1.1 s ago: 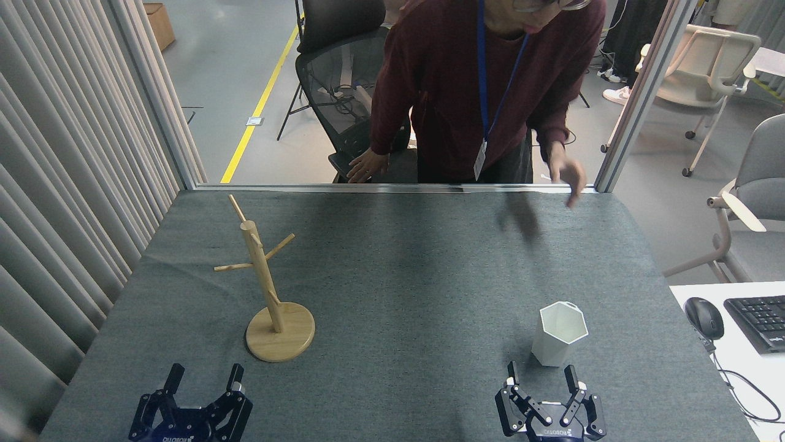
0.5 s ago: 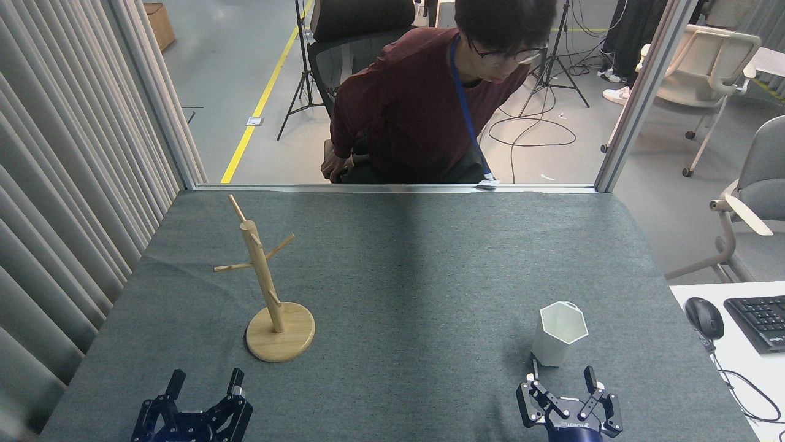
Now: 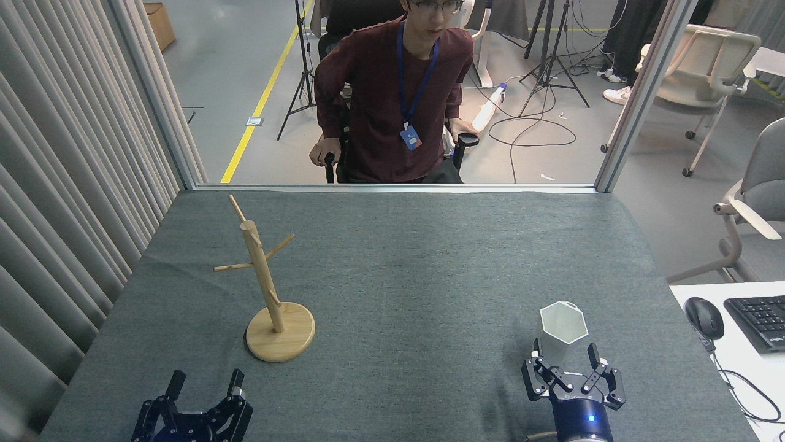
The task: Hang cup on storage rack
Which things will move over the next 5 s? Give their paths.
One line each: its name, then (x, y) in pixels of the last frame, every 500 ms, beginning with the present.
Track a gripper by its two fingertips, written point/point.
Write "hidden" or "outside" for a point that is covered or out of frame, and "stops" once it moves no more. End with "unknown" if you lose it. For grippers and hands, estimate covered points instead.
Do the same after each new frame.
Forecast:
white hexagonal cup: (559, 334) (559, 334) (560, 332) (560, 329) (512, 309) (411, 306) (344, 323) (325, 344) (325, 363) (318, 372) (317, 371)
robot's left gripper: (194, 373)/(245, 373) (193, 372)/(244, 372) (191, 372)/(243, 372) (190, 368)/(242, 369) (230, 361)/(283, 378) (259, 363)/(310, 385) (304, 371)/(354, 400) (311, 371)/(361, 400) (310, 368)/(361, 398) (321, 365)/(354, 384) (321, 364)/(353, 382)
robot's right gripper: (590, 343)/(541, 339) (589, 333)/(540, 329) (589, 328)/(541, 324) (579, 322)/(547, 320) (534, 297)/(500, 300) (422, 298)/(384, 310) (363, 309)/(323, 327) (343, 333)/(302, 353) (342, 353)/(301, 374) (335, 361)/(294, 383) (347, 362)/(288, 394)

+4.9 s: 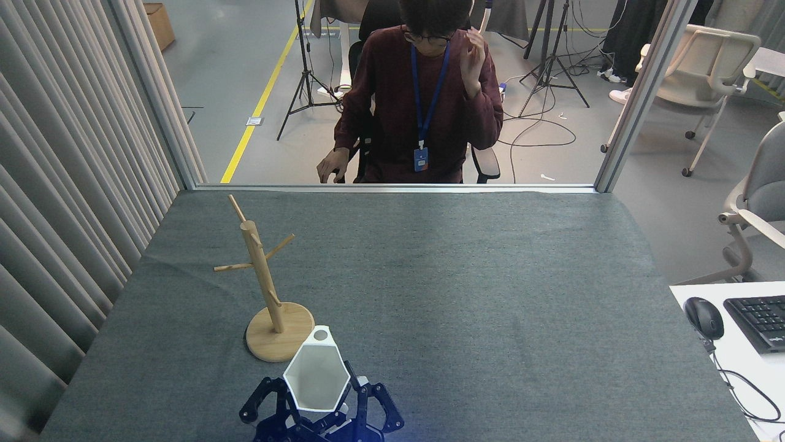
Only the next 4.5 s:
white hexagonal cup: (318, 372) (315, 368) (306, 363) (259, 347) (209, 321) (213, 302) (219, 294) (235, 295) (242, 296) (243, 296)
robot's left gripper: (321, 364)/(353, 382) (319, 359)/(352, 378) (319, 357)/(352, 375) (241, 339)/(278, 347) (196, 313)/(231, 323) (198, 292)/(231, 303) (205, 283)/(238, 295) (215, 285)/(262, 304) (233, 306)/(279, 327) (198, 346)/(255, 361)
robot's right gripper: (339, 361)/(292, 387) (351, 359)/(289, 391) (475, 307)/(416, 306) (548, 366)/(495, 360) stops

